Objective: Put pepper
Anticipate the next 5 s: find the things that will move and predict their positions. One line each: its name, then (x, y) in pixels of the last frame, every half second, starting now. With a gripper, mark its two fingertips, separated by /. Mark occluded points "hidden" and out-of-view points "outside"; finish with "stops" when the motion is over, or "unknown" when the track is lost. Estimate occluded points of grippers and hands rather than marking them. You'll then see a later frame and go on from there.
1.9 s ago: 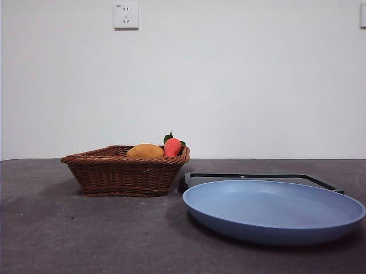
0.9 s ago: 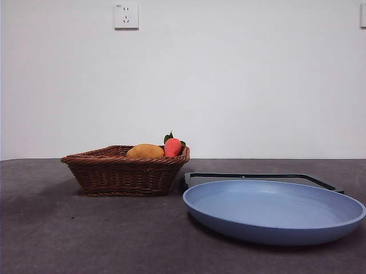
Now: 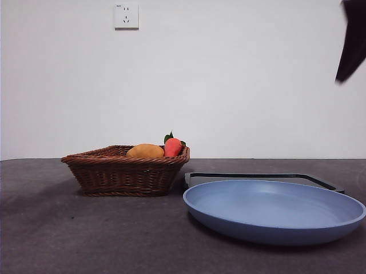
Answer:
blue plate: (274, 212) (274, 211) (276, 196) (288, 151) (308, 83) (312, 68) (313, 59) (298, 76) (260, 120) (260, 122) (263, 124)
green pepper: hidden hidden hidden hidden hidden hidden hidden (154, 106) (237, 75) (246, 115) (252, 118)
left gripper: outside outside outside outside (111, 103)/(142, 94) (120, 146)/(146, 141) (127, 160)/(149, 159) (147, 109)/(169, 111) (225, 81)/(250, 80) (229, 114)/(253, 117) (223, 81)/(249, 75)
right gripper: (339, 82)/(365, 86) (312, 189)/(349, 195) (321, 173)/(339, 177) (326, 163)/(333, 165) outside outside outside (357, 64)/(359, 69) (312, 120)/(318, 123) (314, 120)/(319, 125) (320, 123)/(324, 128)

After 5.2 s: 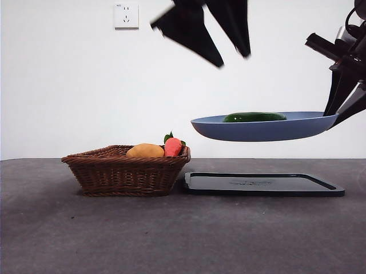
blue plate: (264, 126) (263, 155) (259, 175) stops
green pepper: (254, 119) (256, 151) (252, 171) stops
right gripper: (323, 124)/(326, 130) (310, 155)/(314, 160) (305, 169)/(310, 176) (312, 90)/(328, 98) outside outside outside outside outside outside outside

